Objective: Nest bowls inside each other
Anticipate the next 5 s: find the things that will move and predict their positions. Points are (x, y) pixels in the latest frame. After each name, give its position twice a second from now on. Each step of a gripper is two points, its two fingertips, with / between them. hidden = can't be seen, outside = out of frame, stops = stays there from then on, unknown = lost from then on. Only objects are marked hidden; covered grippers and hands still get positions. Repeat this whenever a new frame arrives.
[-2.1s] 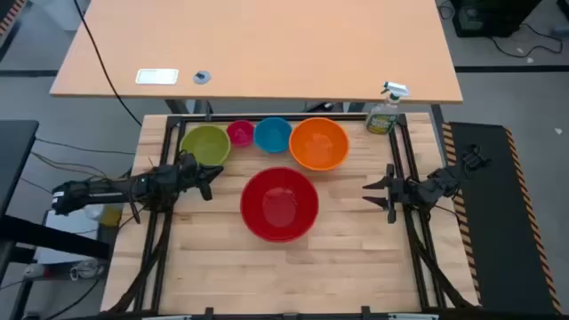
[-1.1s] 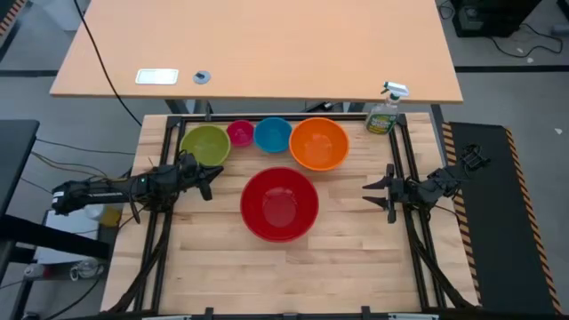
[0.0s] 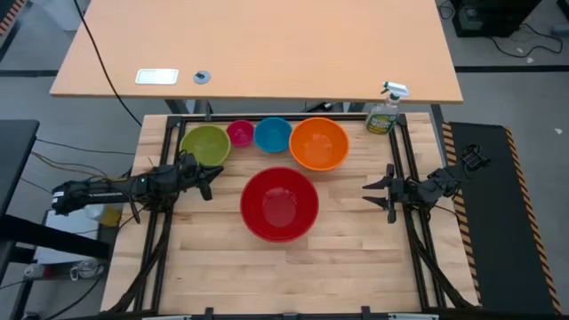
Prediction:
robot's left gripper: (223, 168)/(223, 168) (223, 168)/(223, 168) (220, 156)/(220, 156) (195, 135)/(195, 135) (203, 127)/(203, 127) (218, 125)/(218, 125) (223, 134)/(226, 138) (237, 148)/(240, 153) (237, 154)/(241, 160) stops
robot's right gripper: (363, 196)/(363, 188) (363, 196)/(363, 188) (363, 196)/(363, 188) (364, 185)/(365, 177) (372, 156)/(372, 151) (339, 146)/(342, 142) (300, 133)/(303, 127) (295, 142)/(297, 134) (329, 145)/(335, 138) (338, 136)/(349, 129) (337, 141)/(340, 139)

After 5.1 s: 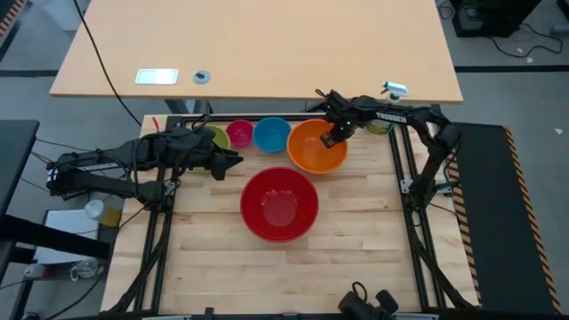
orange bowl: (317, 146) (328, 141) (312, 161) (296, 184) (284, 203) stops
robot's left gripper: (238, 154)/(242, 158) (238, 153)/(242, 158) (236, 149)/(242, 156) (237, 145)/(242, 153) (236, 147)/(241, 156) (230, 154)/(236, 163) (225, 159)/(232, 167) (222, 161)/(230, 168) (215, 166)/(223, 173) (201, 164)/(208, 173) (200, 164)/(206, 174)
robot's right gripper: (337, 140)/(339, 140) (350, 128)/(351, 128) (330, 141)/(331, 141) (298, 172)/(299, 171) (297, 182)/(297, 181) (295, 187)/(299, 182) (298, 173)/(303, 166) (302, 171)/(307, 164) (308, 162)/(313, 155) (311, 153)/(316, 146) (310, 152)/(315, 145)

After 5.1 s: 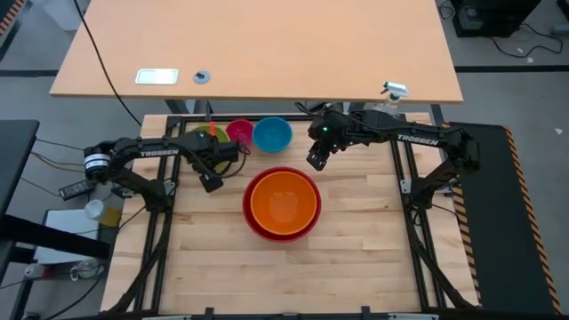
green bowl: (205, 148) (205, 148) (204, 148) (198, 151) (232, 153) (276, 176) (285, 194) stops
robot's left gripper: (200, 164)/(206, 174) (208, 160)/(213, 170) (212, 168)/(213, 172) (207, 172)/(207, 172) (236, 170)/(236, 170) (276, 207)/(275, 207) (275, 213)/(274, 216) (275, 209)/(273, 224) (259, 180)/(262, 191) (239, 173)/(244, 180) (239, 172)/(244, 179)
robot's right gripper: (311, 151)/(315, 145) (309, 150)/(313, 144) (307, 150)/(312, 143) (308, 153)/(312, 146) (316, 151)/(320, 144) (335, 127)/(341, 121) (337, 129)/(343, 122) (333, 132)/(338, 126) (307, 143)/(312, 138) (291, 134)/(297, 131) (284, 129)/(293, 126)

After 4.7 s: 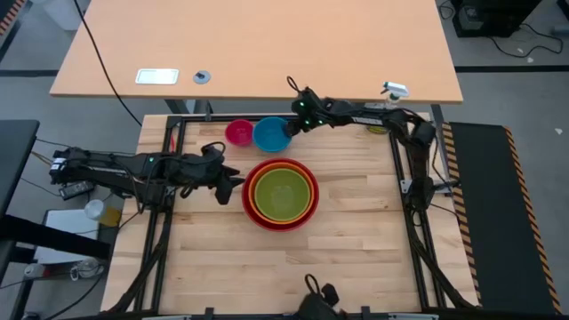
blue bowl: (272, 135) (272, 135) (275, 149) (278, 166) (282, 183) (283, 189) stops
robot's left gripper: (239, 172)/(244, 179) (239, 172)/(244, 179) (242, 171)/(247, 178) (231, 159)/(238, 165) (226, 146)/(233, 154) (233, 144)/(234, 155) (237, 143)/(237, 153) (239, 141)/(239, 151) (237, 141)/(237, 150) (237, 148)/(237, 149) (237, 140)/(237, 140)
robot's right gripper: (287, 129)/(293, 127) (283, 133)/(291, 130) (291, 133)/(291, 133) (298, 126)/(298, 125) (290, 165)/(290, 165) (288, 177)/(290, 172) (294, 181)/(299, 172) (295, 183)/(300, 174) (294, 183)/(300, 174) (293, 186)/(299, 176) (297, 171)/(302, 162)

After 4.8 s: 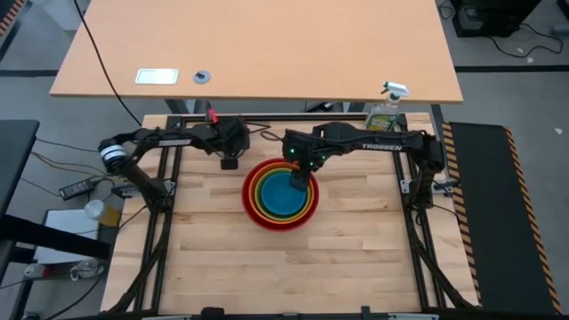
small pink bowl: (235, 132) (259, 147) (287, 172) (285, 192) stops
robot's left gripper: (235, 144)/(235, 144) (249, 156)/(249, 156) (281, 187)/(281, 187) (276, 200)/(276, 201) (278, 196)/(271, 206) (272, 186)/(267, 200) (254, 178)/(254, 188) (225, 160)/(229, 167) (207, 152)/(210, 156) (194, 146)/(197, 149) (189, 136)/(190, 140)
robot's right gripper: (296, 178)/(301, 168) (305, 154)/(309, 145) (326, 147)/(332, 140) (331, 151)/(337, 144) (328, 150)/(334, 144) (328, 150)/(334, 143) (335, 169)/(340, 162) (352, 167)/(354, 162) (357, 166)/(358, 162) (361, 162)/(361, 159) (366, 157)/(364, 155)

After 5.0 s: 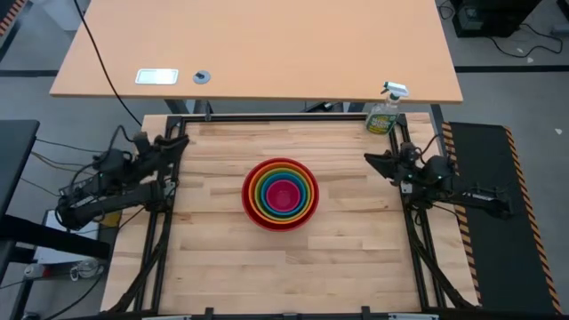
robot's left gripper: (189, 136)/(190, 140) (202, 132)/(203, 137) (214, 146)/(214, 148) (220, 156)/(221, 157) (222, 164)/(224, 166) stops
robot's right gripper: (366, 157)/(364, 155) (376, 145)/(374, 142) (375, 149)/(372, 146) (367, 153)/(365, 150) (359, 158)/(359, 156) stops

